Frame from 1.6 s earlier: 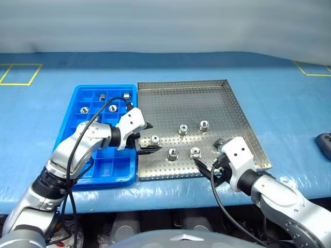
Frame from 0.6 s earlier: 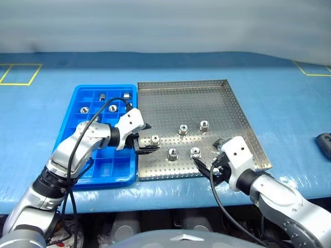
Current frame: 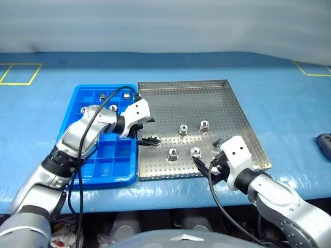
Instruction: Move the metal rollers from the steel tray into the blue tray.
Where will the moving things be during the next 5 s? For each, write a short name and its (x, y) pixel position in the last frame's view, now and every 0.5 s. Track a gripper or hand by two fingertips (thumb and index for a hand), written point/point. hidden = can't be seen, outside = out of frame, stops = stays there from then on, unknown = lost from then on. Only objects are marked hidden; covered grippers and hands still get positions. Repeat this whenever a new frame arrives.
metal roller: (155, 140) (155, 140) (155, 140) (154, 140) (139, 133) (114, 119) (95, 109) (100, 117) (95, 121) hidden hidden
metal roller: (183, 130) (183, 130) (183, 130) (182, 129) (187, 130) (194, 132) (200, 133) (200, 133) (198, 133) hidden hidden
metal roller: (204, 126) (204, 126) (204, 126) (203, 126) (208, 127) (215, 130) (222, 133) (221, 133) (220, 132) (216, 131) (207, 127)
metal roller: (219, 144) (219, 144) (219, 144) (218, 144) (223, 146) (231, 150) (237, 153) (236, 153) (235, 152) (232, 151) (223, 146)
left gripper: (155, 120)/(161, 141) (157, 126)/(158, 145) (159, 132)/(155, 148) (157, 136)/(156, 147) (139, 129)/(142, 137) (111, 116)/(119, 119) (90, 107)/(103, 107) (95, 115)/(106, 115) (90, 118)/(103, 116) (100, 109)/(122, 111) (145, 114)/(160, 122)
right gripper: (191, 157)/(212, 144) (190, 155)/(211, 144) (189, 154)/(211, 144) (189, 153)/(211, 142) (179, 151)/(199, 138) (164, 151)/(181, 134) (152, 150)/(167, 131) (153, 150)/(169, 132) (156, 149)/(173, 131) (163, 146)/(182, 130) (178, 147)/(200, 135)

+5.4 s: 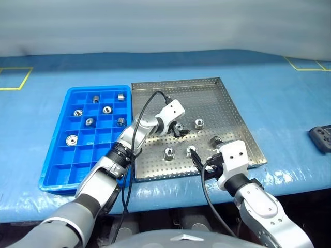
metal roller: (72, 141) (72, 140) (77, 137) hidden hidden (104, 124) hidden (75, 138) (71, 141) (73, 139) hidden
metal roller: (179, 128) (170, 123) (151, 108) (126, 112) (110, 130) (110, 136) hidden (88, 152) (86, 154) (87, 152) (104, 145)
metal roller: (169, 154) (169, 154) (172, 154) (180, 152) hidden hidden (186, 156) (171, 153) (169, 153) (168, 141) (130, 131)
metal roller: (199, 124) (198, 123) hidden (215, 130) (227, 135) (228, 135) (221, 132) (202, 125) (199, 124) (200, 125) (217, 131)
metal roller: (216, 142) (216, 142) (220, 144) (231, 150) (241, 157) (242, 158) (235, 153) (218, 143) (216, 142) (217, 142) (232, 151)
left gripper: (180, 117)/(190, 131) (170, 117)/(179, 127) (150, 102)/(161, 110) (122, 108)/(135, 111) (105, 125)/(118, 128) (107, 131)/(119, 133) (148, 107)/(165, 123) (178, 136)/(182, 158) (171, 147)/(172, 163) (170, 135)/(173, 147) (127, 126)/(138, 133)
right gripper: (190, 149)/(215, 140) (185, 145)/(209, 135) (169, 138)/(190, 123) (152, 140)/(168, 122) (140, 146)/(154, 126) (142, 147)/(157, 127) (170, 147)/(189, 133) (189, 158)/(213, 150) (190, 156)/(216, 152) (184, 147)/(206, 136) (154, 149)/(170, 129)

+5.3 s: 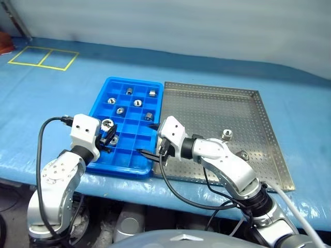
metal roller: hidden (132, 117) (141, 114) (126, 117) (111, 121) (105, 123) (103, 124) (103, 124) (102, 125) (102, 124) (105, 123)
metal roller: (113, 140) (139, 133) (147, 131) (135, 133) (121, 137) (115, 139) (114, 139) (113, 139) (112, 140) (112, 139) (116, 138)
metal roller: (107, 125) (103, 134) (110, 130) (116, 131) (111, 137) hidden (103, 140) (104, 140) (104, 136) (99, 135) (94, 139)
metal roller: (227, 135) (256, 154) (267, 161) (252, 150) (236, 140) (230, 137) (228, 136) (228, 136) (227, 136) (228, 136) (232, 138)
metal roller: (242, 157) (268, 181) (277, 189) (265, 176) (250, 164) (244, 160) (242, 159) (242, 159) (241, 158) (242, 159) (246, 161)
left gripper: (101, 121)/(117, 124) (97, 130)/(112, 132) (104, 126)/(118, 129) (111, 126)/(126, 132) (106, 130)/(126, 136) (100, 126)/(125, 132) (99, 128)/(124, 134) (100, 134)/(119, 138) (100, 132)/(116, 133) (94, 129)/(110, 131) (89, 132)/(106, 135)
right gripper: (136, 149)/(147, 126) (131, 156)/(142, 132) (135, 157)/(148, 134) (142, 154)/(157, 133) (146, 153)/(161, 132) (147, 152)/(162, 132) (148, 152)/(163, 133) (149, 152)/(164, 132) (149, 151)/(164, 132) (146, 152)/(161, 132) (142, 154)/(156, 133)

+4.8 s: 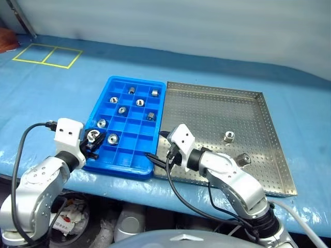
metal roller: (102, 123) (108, 121) (113, 119) (112, 120) hidden (74, 137) (71, 139) (70, 140) (67, 142) (70, 140) (77, 136)
metal roller: (113, 139) (119, 137) (125, 135) (122, 135) hidden (89, 151) (88, 152) (86, 153) (84, 155) (85, 154) hidden
metal roller: (94, 136) (96, 141) (99, 143) (98, 146) hidden (64, 169) (63, 171) (61, 172) (59, 174) (62, 171) (65, 168)
metal roller: hidden hidden hidden hidden hidden (195, 153) (193, 152) (192, 152) (190, 146) (174, 123) (140, 107)
metal roller: (229, 137) (235, 140) (241, 143) (233, 139) (216, 131) (204, 126) (202, 125) (200, 124) (198, 124) (200, 125) (206, 127)
metal roller: (243, 160) (249, 164) (254, 168) (247, 162) (231, 151) (220, 144) (219, 143) (217, 142) (215, 141) (217, 143) (223, 146)
left gripper: (89, 130)/(105, 132) (91, 135)/(107, 137) (94, 138)/(109, 140) (113, 117)/(134, 125) (158, 112)/(173, 128) (182, 125)/(191, 145) (190, 135)/(194, 157) (195, 142)/(195, 160) (196, 140)/(199, 152) (177, 117)/(184, 126) (140, 101)/(152, 105)
right gripper: (144, 153)/(158, 133) (142, 155)/(156, 134) (143, 157)/(156, 135) (157, 152)/(174, 134) (180, 151)/(202, 139) (192, 155)/(216, 147) (193, 158)/(217, 150) (193, 160)/(218, 151) (191, 157)/(215, 148) (177, 148)/(199, 137) (160, 144)/(180, 129)

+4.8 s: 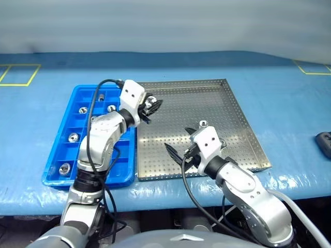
metal roller: (73, 137) (82, 133) (82, 133) (82, 133) (82, 133) (80, 134) (79, 135) (78, 135) (80, 134) (89, 130) (97, 126)
metal roller: hidden hidden hidden hidden hidden (95, 148) (94, 148) (94, 149) (95, 148) (103, 144) (110, 140)
metal roller: (65, 168) hidden hidden hidden hidden (71, 164) (71, 164) (71, 165) (70, 165) hidden hidden
metal roller: (151, 102) (125, 116) (117, 128) (117, 132) hidden (114, 133) (114, 134) (113, 134) (115, 133) (122, 131) (130, 129)
metal roller: (203, 126) (211, 128) (211, 128) (211, 128) (210, 128) (209, 127) (208, 127) (207, 127) (199, 127) (172, 128) (145, 129)
metal roller: (220, 144) (227, 148) (227, 148) (226, 148) (226, 148) hidden hidden hidden hidden hidden (236, 155)
left gripper: (152, 94)/(163, 100) (122, 111)/(135, 113) (113, 123)/(125, 125) (109, 125)/(127, 127) (116, 113)/(138, 116) (150, 110)/(169, 123) (169, 128)/(184, 148) (171, 133)/(186, 153) (164, 130)/(181, 150) (137, 127)/(158, 142) (110, 123)/(134, 135)
right gripper: (164, 143)/(185, 128) (154, 147)/(172, 130) (153, 148)/(171, 131) (156, 149)/(174, 133) (163, 146)/(183, 131) (188, 129)/(212, 124) (195, 123)/(216, 121) (200, 125)/(214, 122) (193, 126)/(205, 123) (167, 130)/(177, 123) (141, 134)/(149, 124)

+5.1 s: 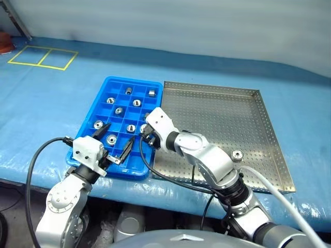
metal roller: (99, 125) (103, 123) (92, 128) (83, 132) (81, 133) (81, 133) (83, 132) (96, 126) (114, 119) (127, 116) (127, 116)
metal roller: (112, 139) (115, 138) hidden (95, 147) (94, 147) (94, 147) (95, 147) (107, 141) (123, 135) (134, 132) (134, 132)
metal roller: hidden hidden (82, 156) (74, 162) (73, 162) (73, 163) (74, 162) hidden (105, 143) (114, 138) (114, 138)
metal roller: (131, 128) (134, 128) (126, 131) hidden hidden hidden (117, 133) (128, 130) (144, 127) (155, 126) (155, 126)
metal roller: (145, 129) (145, 141) (137, 146) hidden hidden hidden (130, 149) (140, 147) hidden hidden (163, 145)
metal roller: (237, 156) (242, 158) hidden (190, 134) (192, 134) (193, 135) (186, 127) (160, 122) (147, 138) (145, 150) (141, 153)
left gripper: (111, 123)/(134, 136) (115, 123)/(139, 136) (137, 121)/(158, 137) (144, 121)/(162, 139) (146, 122)/(164, 140) (148, 125)/(167, 143) (141, 125)/(160, 141) (106, 129)/(131, 139) (97, 134)/(122, 144) (96, 135)/(122, 145) (104, 125)/(128, 137)
right gripper: (141, 135)/(149, 125) (139, 144)/(152, 134) (163, 136)/(183, 128) (169, 139)/(189, 130) (180, 137)/(197, 130) (187, 135)/(199, 130) (181, 130)/(191, 122) (154, 127)/(164, 118) (140, 145)/(151, 133) (132, 152)/(147, 139) (140, 142)/(158, 126)
human hand: outside (255, 175)/(244, 151) (205, 140)/(199, 126) (253, 171)/(250, 164) (312, 221)/(302, 219) outside outside outside outside outside outside

